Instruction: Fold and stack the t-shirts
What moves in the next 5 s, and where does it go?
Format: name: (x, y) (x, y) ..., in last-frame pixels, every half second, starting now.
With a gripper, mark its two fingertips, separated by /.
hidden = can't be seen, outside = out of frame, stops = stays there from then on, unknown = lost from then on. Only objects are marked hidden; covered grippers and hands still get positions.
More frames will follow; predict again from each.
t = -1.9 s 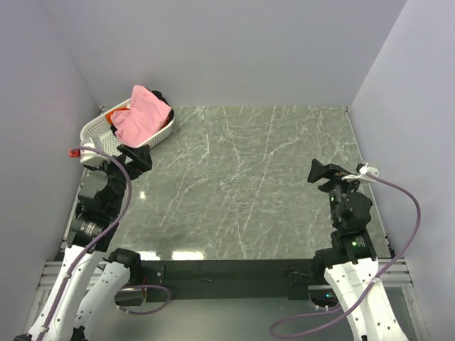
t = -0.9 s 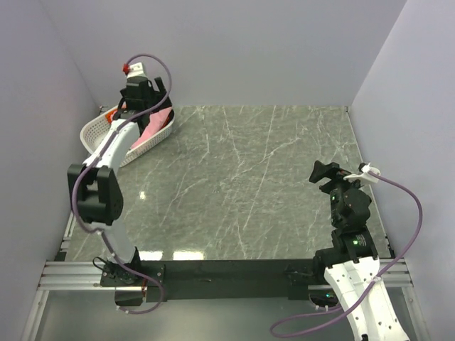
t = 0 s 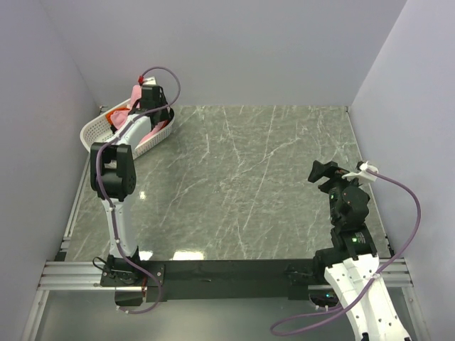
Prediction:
pink t-shirt: (141, 117) (139, 117) (160, 127) (206, 150) (207, 185) (206, 190) (206, 190) (207, 190) (214, 183) (259, 152) (255, 194)
robot's left gripper: (158, 116)/(165, 114) (157, 116)/(157, 116) (168, 74)/(168, 74) (190, 108)/(191, 108) (179, 175)/(195, 173) (184, 189)/(199, 187) (184, 197)/(200, 195) (180, 198)/(197, 196) (183, 182)/(200, 182) (218, 147)/(236, 152) (190, 165)/(212, 166)
robot's right gripper: (315, 161)/(336, 169) (315, 161)/(336, 169) (311, 162)/(332, 169) (308, 163)/(327, 169) (274, 174)/(290, 176) (238, 197)/(254, 196) (231, 192)/(245, 192) (235, 196)/(240, 196) (235, 142)/(235, 142) (267, 84)/(267, 84) (227, 161)/(246, 157)

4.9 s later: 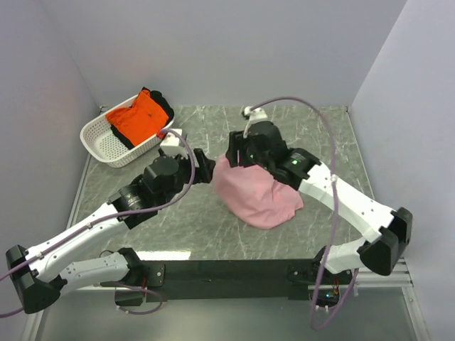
pink t-shirt: (257, 193) (250, 195) (249, 196) (249, 196) (247, 195) (237, 191) (226, 186) (226, 186) (226, 186) (225, 185) (213, 182)
robot's left gripper: (192, 160)/(214, 162) (221, 167)/(242, 171) (239, 165)/(258, 171) (239, 165)/(252, 169) (239, 166)/(239, 166) (184, 167)/(185, 167) (206, 164)/(225, 164) (236, 176)/(255, 181) (235, 183)/(249, 188) (238, 183)/(238, 183) (182, 159)/(182, 159)
robot's right gripper: (226, 154)/(242, 150) (264, 177)/(282, 179) (274, 179)/(291, 182) (273, 180)/(291, 183) (274, 182)/(291, 186) (270, 184)/(285, 187) (268, 182)/(283, 185) (269, 180)/(285, 183) (269, 181)/(285, 184) (269, 181)/(285, 184) (258, 176)/(273, 179)

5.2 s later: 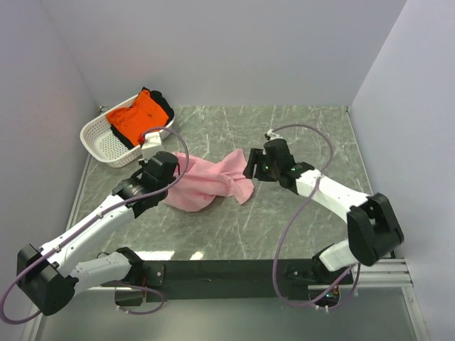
pink t-shirt: (203, 180) (203, 180) (203, 180) (203, 180) (206, 176) (215, 165) (234, 178) (254, 205) stops
robot's left gripper: (163, 168)/(163, 168) (162, 169)/(162, 169) (162, 169)/(162, 169) (162, 169)/(162, 169) (150, 162)/(150, 162) (140, 132)/(140, 132) (171, 140)/(182, 138) (177, 158)/(197, 155) (204, 156)/(218, 155) (216, 170)/(227, 171) (217, 173)/(225, 174)
robot's right gripper: (243, 173)/(258, 174) (233, 195)/(248, 194) (236, 200)/(249, 200) (237, 199)/(241, 199) (249, 183)/(249, 183) (285, 141)/(285, 141) (306, 150)/(306, 150) (311, 167)/(311, 167) (304, 172)/(304, 172) stops

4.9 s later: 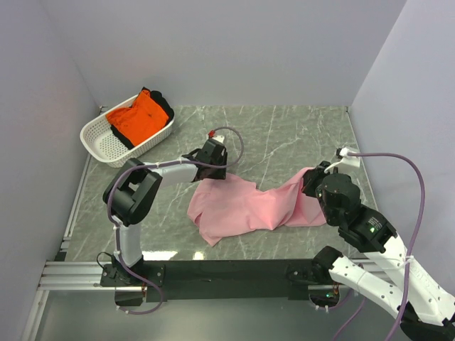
pink t-shirt: (253, 206) (253, 206) (254, 203) (253, 192) (248, 173) (255, 192) (246, 198) (241, 98) (255, 123) (248, 179) (253, 198)
robot's left gripper: (216, 173)/(225, 174) (220, 175)/(225, 176) (220, 175)/(220, 175) (182, 129)/(182, 129) (141, 118)/(141, 118) (113, 117)/(113, 117) (182, 103)/(182, 103) (166, 34)/(166, 34) (146, 60)/(146, 60) (126, 66)/(126, 66) (193, 102)/(201, 102)
robot's right gripper: (303, 170)/(303, 170) (303, 170)/(303, 170) (304, 170)/(304, 170) (312, 156)/(312, 156) (345, 140)/(345, 140) (374, 148)/(374, 148) (317, 132)/(317, 132) (331, 61)/(331, 61) (355, 102)/(355, 102) (376, 110)/(376, 110) (311, 125)/(312, 126)

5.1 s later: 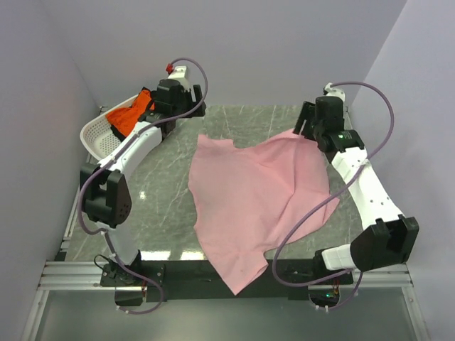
robot's left gripper: (187, 105)/(206, 104) (187, 111)/(208, 110) (202, 158)/(220, 155) (200, 149)/(216, 144) (198, 147)/(213, 141) (197, 146)/(213, 141) (197, 146)/(213, 140) (197, 144)/(213, 139) (210, 149)/(227, 145) (211, 148)/(227, 145) (203, 140)/(222, 138)
robot's right gripper: (298, 125)/(317, 130) (297, 136)/(319, 142) (281, 154)/(302, 158) (275, 136)/(295, 139) (284, 143)/(297, 145) (284, 141)/(295, 143) (291, 144)/(292, 144) (308, 127)/(309, 127) (308, 127)/(321, 133) (289, 156)/(302, 160) (271, 155)/(284, 158)

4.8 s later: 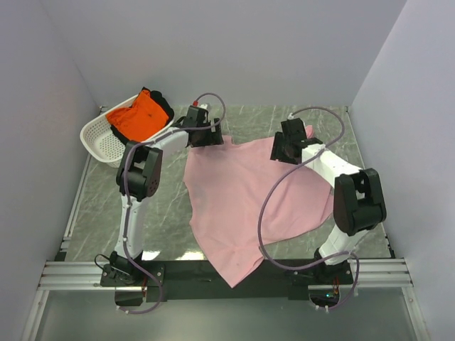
pink t-shirt: (254, 196) (251, 188) (249, 185) (248, 184) (245, 179) (241, 172) stops
robot's left gripper: (205, 144)/(223, 142) (203, 132)/(221, 131) (194, 138)/(214, 137) (204, 161)/(224, 162) (205, 151)/(224, 151) (200, 143)/(219, 143) (200, 146)/(220, 146) (183, 181)/(205, 179) (174, 203)/(195, 197) (169, 208)/(190, 202) (169, 215)/(190, 208)
robot's right gripper: (273, 157)/(286, 160) (271, 160)/(285, 162) (275, 170)/(289, 172) (269, 180)/(283, 182) (255, 191)/(269, 193) (254, 186)/(267, 188) (282, 188)/(300, 195) (305, 193)/(318, 204) (311, 201)/(317, 206) (311, 204)/(314, 208) (315, 203)/(315, 203)

